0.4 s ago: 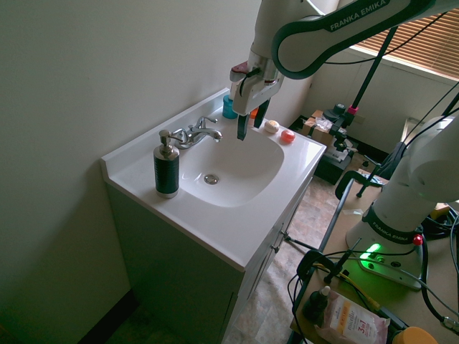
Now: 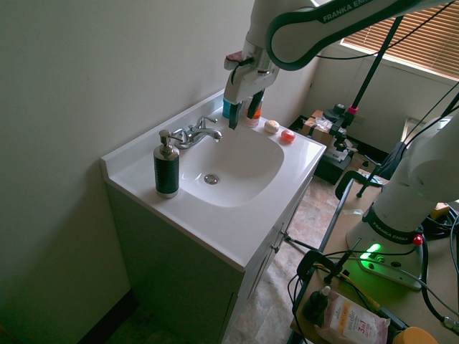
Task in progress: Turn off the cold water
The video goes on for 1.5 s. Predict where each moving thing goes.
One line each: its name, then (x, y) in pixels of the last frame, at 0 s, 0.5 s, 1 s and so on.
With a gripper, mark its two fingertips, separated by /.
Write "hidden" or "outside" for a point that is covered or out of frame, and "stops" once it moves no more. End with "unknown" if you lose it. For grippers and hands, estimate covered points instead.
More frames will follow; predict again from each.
robot gripper: (232, 129)/(250, 118) (212, 122)/(231, 112) (210, 120)/(229, 110) (210, 119)/(228, 108)

